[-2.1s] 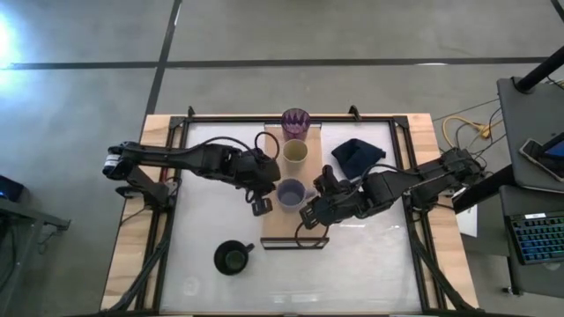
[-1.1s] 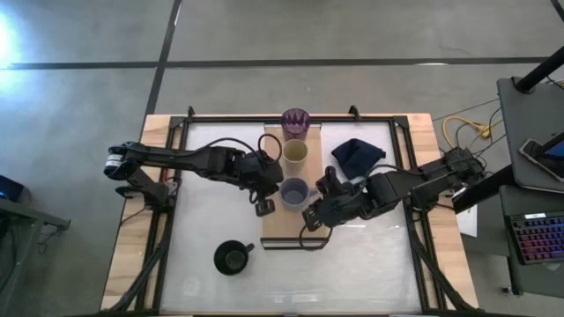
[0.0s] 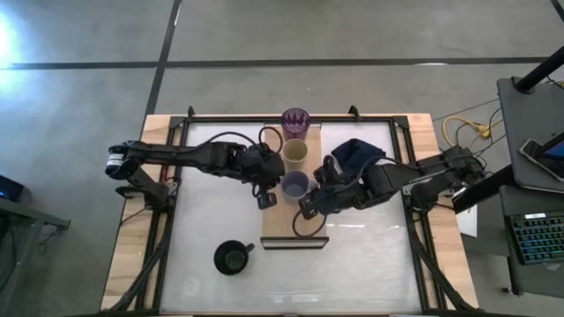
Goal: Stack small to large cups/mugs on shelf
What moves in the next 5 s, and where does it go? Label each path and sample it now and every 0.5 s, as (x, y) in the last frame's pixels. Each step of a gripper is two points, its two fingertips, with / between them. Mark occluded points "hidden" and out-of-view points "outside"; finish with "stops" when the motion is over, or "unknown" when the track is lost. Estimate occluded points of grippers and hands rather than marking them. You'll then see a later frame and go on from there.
robot's left gripper: (281, 181)/(281, 181) (279, 176)/(279, 176) (269, 179)/(269, 180) (274, 190)/(274, 190) (275, 191)/(276, 192) (275, 192)/(275, 193) (279, 192)/(279, 192) (279, 192)/(279, 192) (280, 190)/(280, 191) (275, 191)/(275, 192) (276, 191)/(276, 192)
robot's right gripper: (307, 194)/(307, 194) (307, 196)/(307, 196) (316, 206)/(316, 206) (329, 180)/(329, 180) (317, 167)/(317, 167) (315, 173)/(315, 173) (313, 178)/(313, 178) (313, 175)/(313, 175) (314, 172)/(314, 172) (322, 181)/(322, 181) (316, 193)/(316, 193)

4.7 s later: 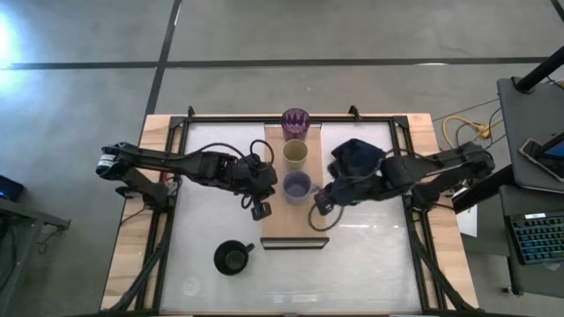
robot's left gripper: (276, 191)/(276, 192) (276, 191)/(276, 191) (276, 191)/(276, 191) (242, 210)/(243, 211) (222, 221)/(224, 226) (216, 240)/(221, 244) (215, 251)/(221, 253) (214, 266)/(220, 268) (217, 261)/(223, 263) (221, 259)/(222, 259) (217, 250)/(217, 250)
robot's right gripper: (320, 190)/(320, 190) (314, 193)/(314, 193) (310, 193)/(310, 193) (325, 220)/(325, 220) (345, 241)/(348, 239) (350, 251)/(354, 249) stops

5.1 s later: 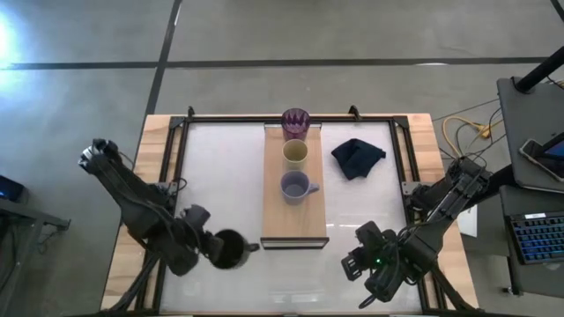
large black mug: (230, 249) (257, 233) (281, 220) (291, 218) (292, 218) (294, 217) stops
robot's left gripper: (218, 245)/(218, 245) (245, 212)/(245, 212) (272, 206)/(272, 207) (281, 206)/(281, 206) (281, 205)/(281, 205) (285, 203)/(285, 203) (284, 203)/(286, 204) (287, 203)/(288, 204) (287, 204)/(288, 205) (285, 201)/(289, 205) (281, 206)/(285, 211)
robot's right gripper: (350, 254)/(354, 252) (348, 250)/(351, 248) (340, 241)/(344, 239) (340, 241)/(344, 239) (340, 240)/(344, 239) (339, 239)/(343, 238) (340, 239)/(344, 237) (341, 238)/(344, 236) stops

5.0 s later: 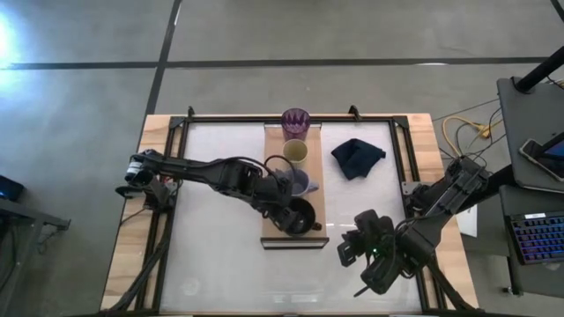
robot's left gripper: (281, 206)/(285, 211) (280, 211)/(284, 216) (279, 215)/(283, 219) (274, 207)/(276, 213) (257, 194)/(253, 203) (251, 249)/(241, 257) (222, 218)/(214, 226) (216, 179)/(210, 186) (208, 179)/(204, 185) (215, 192)/(211, 196) (219, 195)/(216, 199)
robot's right gripper: (343, 235)/(347, 233) (343, 235)/(347, 233) (344, 235)/(347, 233) (341, 234)/(344, 231) (343, 224)/(344, 219) (328, 273)/(327, 266) (323, 256)/(319, 250) (359, 185)/(356, 180) (366, 182)/(364, 178) (355, 190)/(353, 186) (350, 190)/(349, 186)

